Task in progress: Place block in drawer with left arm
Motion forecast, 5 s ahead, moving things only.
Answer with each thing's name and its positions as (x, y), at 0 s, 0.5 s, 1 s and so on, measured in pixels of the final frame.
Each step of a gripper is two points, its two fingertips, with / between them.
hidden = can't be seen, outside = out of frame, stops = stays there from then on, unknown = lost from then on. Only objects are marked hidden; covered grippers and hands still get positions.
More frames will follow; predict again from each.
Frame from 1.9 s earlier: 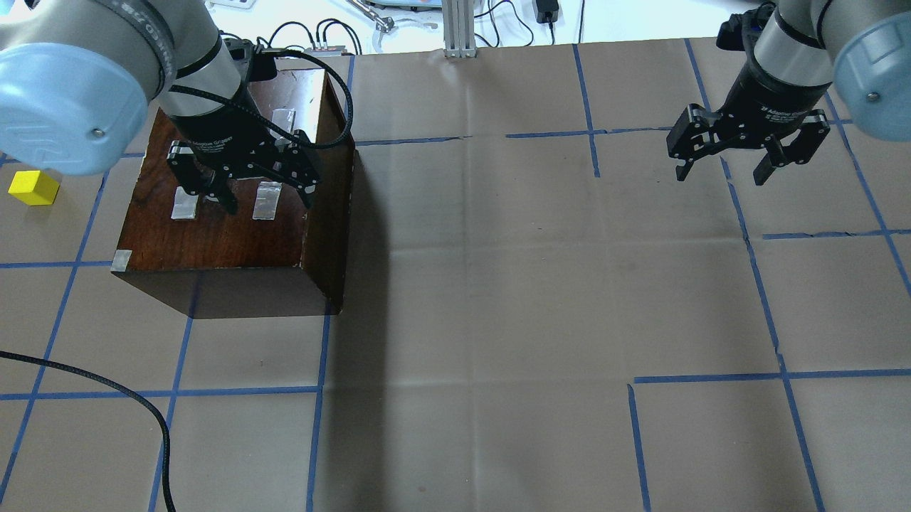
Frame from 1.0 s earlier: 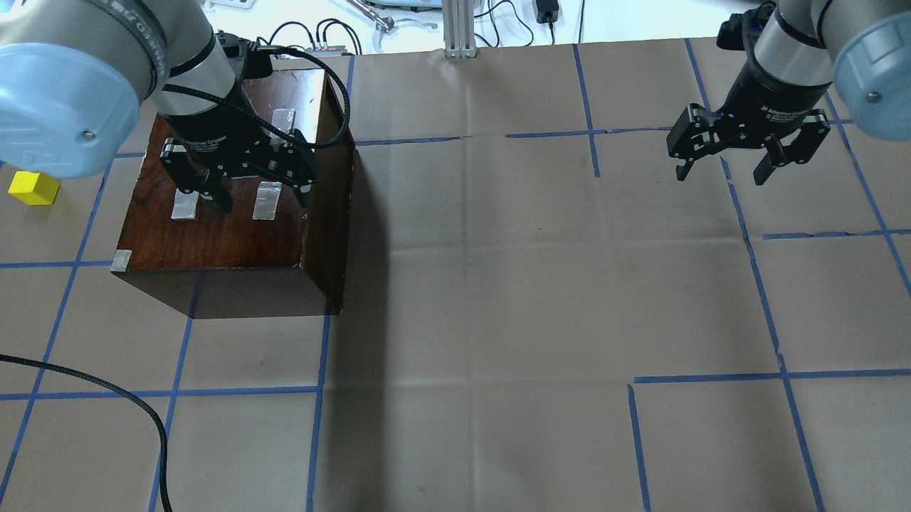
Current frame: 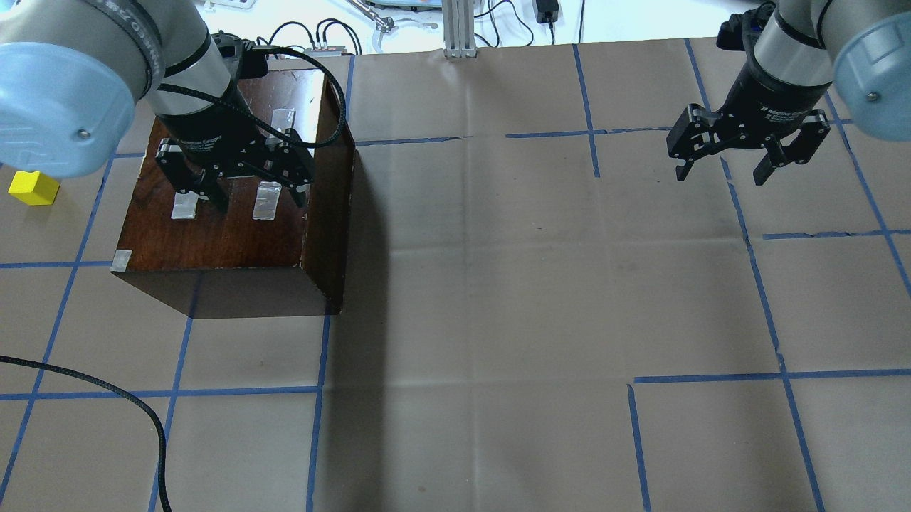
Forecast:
robot's left gripper: (232, 213)/(302, 208) (199, 204)/(267, 196) (116, 177)/(181, 174) (52, 189)/(108, 186) (52, 212)/(97, 198) (79, 200)/(116, 186) (98, 196)/(131, 182) (113, 197)/(145, 183) stops

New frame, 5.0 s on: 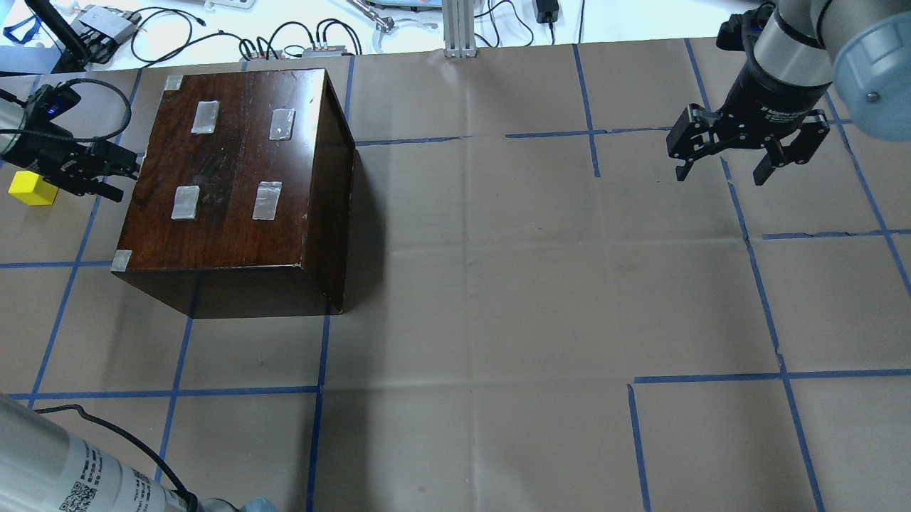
wooden drawer: hidden hidden (192, 188) (177, 189) (163, 190) (153, 191) (145, 192) (139, 192) stops
robot's left gripper: (121, 197)/(153, 184) (104, 202)/(139, 191) (81, 206)/(120, 198) (61, 209)/(102, 202) (45, 208)/(86, 202) (32, 212)/(72, 206) (25, 213)/(66, 208) (16, 213)/(57, 209) outside/(33, 196) outside/(7, 180) outside/(18, 171)

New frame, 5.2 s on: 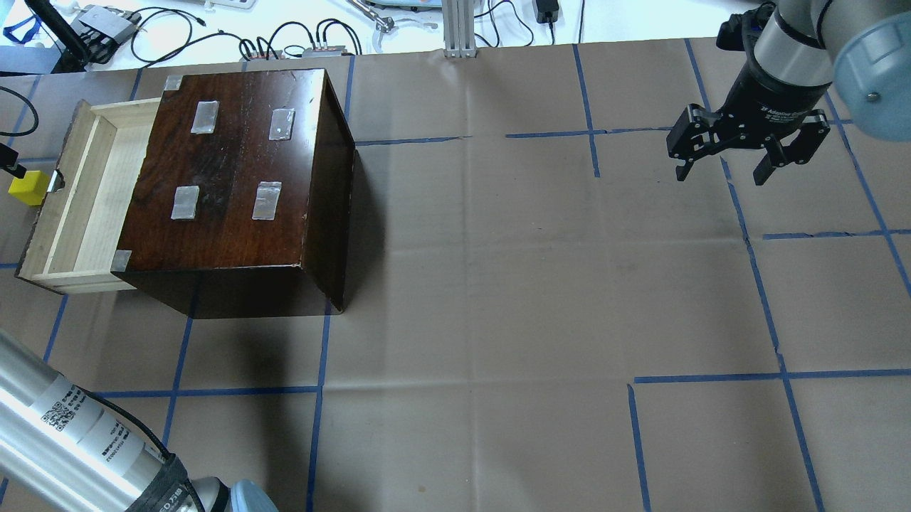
yellow block: (28, 186) (27, 188) (27, 189) (16, 182) hidden (2, 157) (34, 174) (73, 191) (102, 204) (106, 205) (110, 205)
robot's left gripper: outside/(28, 171) (4, 178)/(45, 178) (14, 182)/(51, 182) (16, 178)/(39, 178) outside (2, 164)/(33, 163) (72, 200)/(101, 198) (92, 193)/(120, 192) (105, 202)/(132, 201) (110, 202)/(137, 202) (97, 198)/(140, 197)

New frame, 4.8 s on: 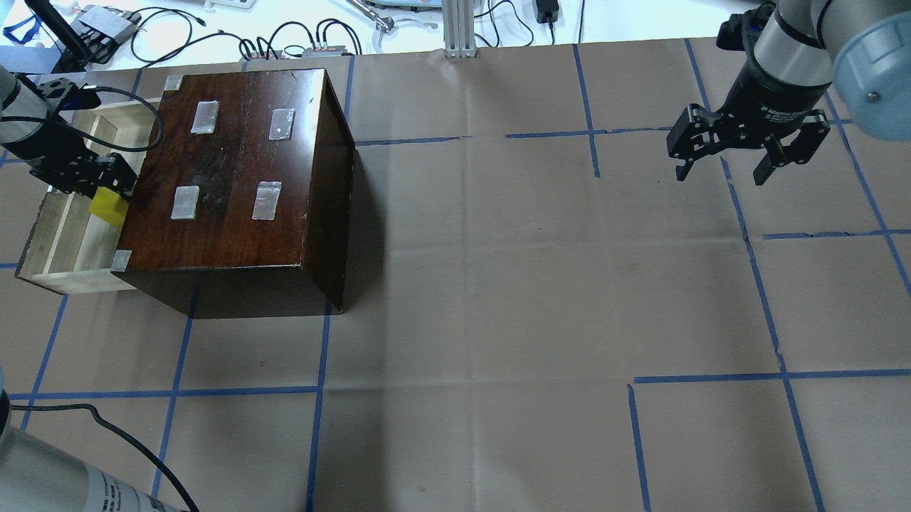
robot's left gripper: (107, 202)/(139, 201) (76, 182)/(127, 181) (52, 177)/(109, 174) (119, 189)/(186, 182) (188, 214)/(258, 208) (206, 215)/(276, 212) stops

